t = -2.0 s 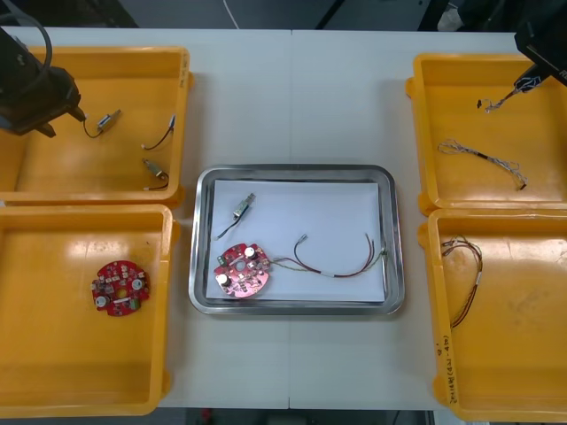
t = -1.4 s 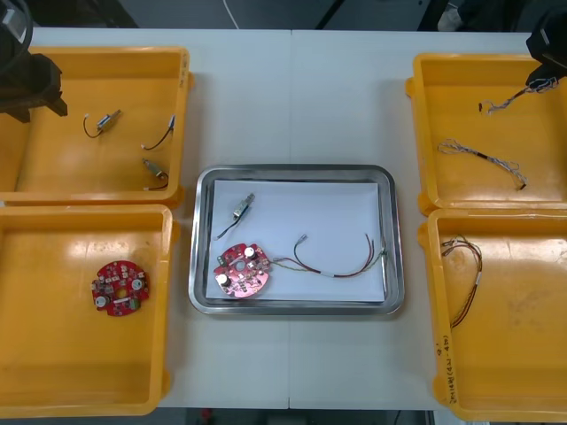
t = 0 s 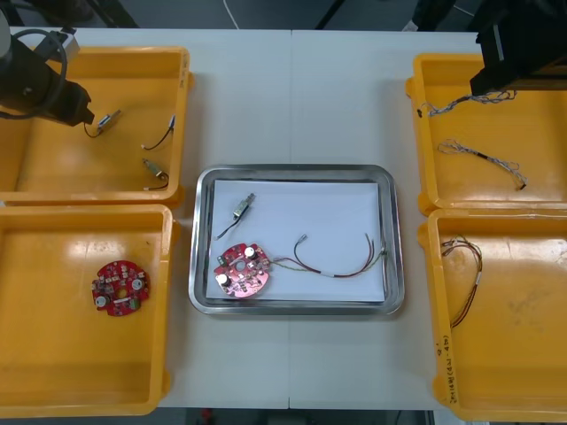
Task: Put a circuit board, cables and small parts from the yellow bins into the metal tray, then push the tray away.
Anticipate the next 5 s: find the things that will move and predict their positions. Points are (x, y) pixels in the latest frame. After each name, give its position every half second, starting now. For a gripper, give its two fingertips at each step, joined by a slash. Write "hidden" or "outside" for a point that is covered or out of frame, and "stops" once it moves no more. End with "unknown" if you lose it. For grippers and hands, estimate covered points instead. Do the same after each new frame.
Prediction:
gray-white wire bundle: (467, 102) (422, 137) (395, 162) (380, 181) (365, 199) (346, 205) (325, 207) (323, 208) (328, 210) stops
small motor with black lead: (104, 124) (104, 124) hidden hidden hidden (81, 127) (79, 118) (76, 121) (70, 127) (82, 126) (89, 125)
robot's left gripper: (93, 122)/(68, 115) (112, 129)/(89, 122) (123, 132)/(100, 126) (114, 130)/(107, 127) (111, 134)/(104, 131) (95, 133)/(87, 130) (95, 121)/(86, 120) (89, 132)/(79, 130) (82, 134)/(71, 132) (95, 131)/(84, 130) (100, 130)/(89, 129)
robot's right gripper: (473, 93)/(474, 93) (430, 126)/(430, 126) (388, 170)/(388, 170) (356, 177)/(356, 177) (347, 187)/(347, 187) (324, 189)/(324, 189) (312, 189)/(312, 189) (336, 193)/(336, 193) (339, 214)/(340, 186) (356, 218)/(354, 189) (416, 213)/(420, 180)

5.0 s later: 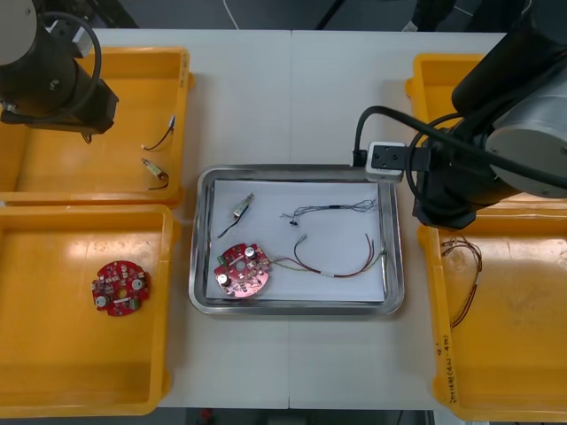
small motor with black lead: (89, 125) (151, 142) (219, 166) (254, 183) hidden hidden hidden (264, 219) stops
robot's left gripper: (100, 130)/(89, 129) (144, 142)/(133, 142) (238, 167)/(228, 165) (274, 194)/(264, 192) (273, 209)/(264, 207) (269, 217)/(261, 215) (281, 220)/(254, 215) (278, 219)/(251, 213) (246, 188)/(214, 185) (186, 156)/(153, 157) (114, 159)/(81, 163)
robot's right gripper: (416, 213)/(420, 180) (483, 208)/(496, 177) (530, 204)/(559, 185) (563, 229)/outside outside outside outside outside outside (565, 255)/outside (505, 268)/(534, 254)

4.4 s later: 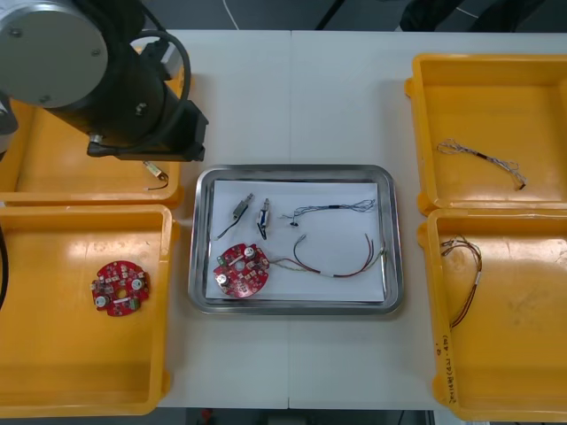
small motor with black lead: (264, 218) (264, 218) (264, 218) (264, 218) (264, 218) (264, 218) (264, 218) (264, 218) (264, 218) (265, 215) (263, 206)
metal tray with white liner: (297, 239) (297, 239) (297, 239) (297, 239) (297, 239) (297, 239) (297, 239) (297, 239) (297, 239) (296, 236) (292, 228)
round red circuit board: (242, 270) (242, 270) (242, 270) (242, 270) (242, 270) (242, 270) (242, 270) (242, 270) (242, 270) (243, 267) (240, 257)
small motor with black lead: (239, 212) (239, 212) (239, 212) (239, 212) (239, 212) (239, 212) (239, 212) (239, 212) (239, 212) (241, 209) (238, 200)
robot's left gripper: (201, 157)/(168, 157) (125, 155)/(93, 160) (83, 169)/(50, 175) (59, 197)/(26, 200) (39, 215)/(4, 219) (35, 218)/outside stops
robot's right gripper: outside (521, 270)/(551, 259) (443, 270)/(464, 247) (371, 262)/(379, 229) (324, 272)/(322, 239) (314, 300)/(308, 268) (303, 312)/(299, 281) (301, 327)/(302, 296) (297, 325)/(298, 295) (297, 313)/(298, 304) (292, 302)/(293, 292)

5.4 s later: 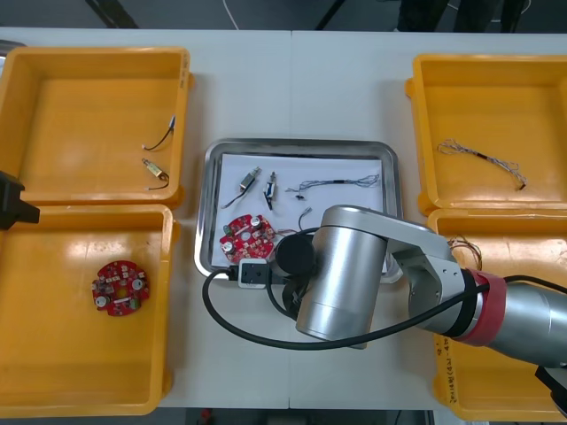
gray-white wire bundle: (333, 185) (327, 168) (329, 146) (329, 123) (327, 103) (330, 89) (330, 78) (322, 68) stops
small motor with black lead: (270, 189) (266, 176) (269, 154) (269, 128) (269, 107) (273, 90) (273, 78) (265, 72) stops
metal tray with white liner: (299, 210) (296, 194) (299, 170) (298, 143) (296, 122) (298, 105) (297, 93) (291, 84) stops
round red circuit board: (248, 239) (247, 225) (250, 200) (249, 172) (248, 149) (251, 131) (252, 118) (245, 112) stops
small motor with black lead: (245, 185) (242, 172) (245, 150) (245, 124) (245, 103) (249, 85) (250, 72) (242, 68) stops
red, black and yellow cable: (332, 233) (330, 215) (332, 191) hidden hidden hidden hidden (319, 105) stops
robot's right gripper: (301, 282)/(301, 273) (299, 262)/(299, 254) (306, 236)/(306, 229) (299, 203)/(299, 196) (297, 178)/(297, 171) (299, 160)/(299, 154) (293, 148)/(294, 142) (289, 141)/(290, 135) (289, 151)/(290, 125) (284, 175)/(289, 146) (324, 210)/(335, 177)

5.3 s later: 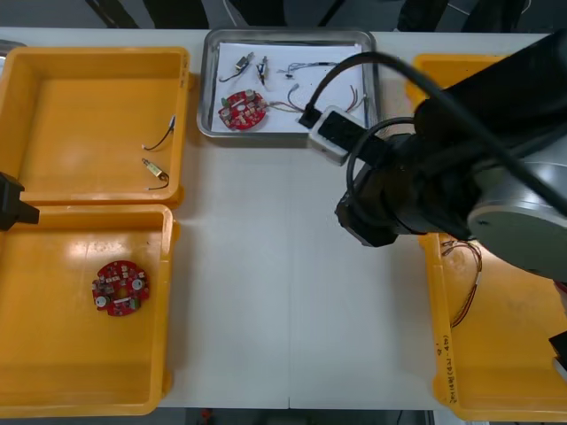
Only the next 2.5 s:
robot's right gripper: (341, 212)/(362, 182) (421, 216)/(450, 199) (515, 219)/(550, 213) (554, 239)/outside outside outside

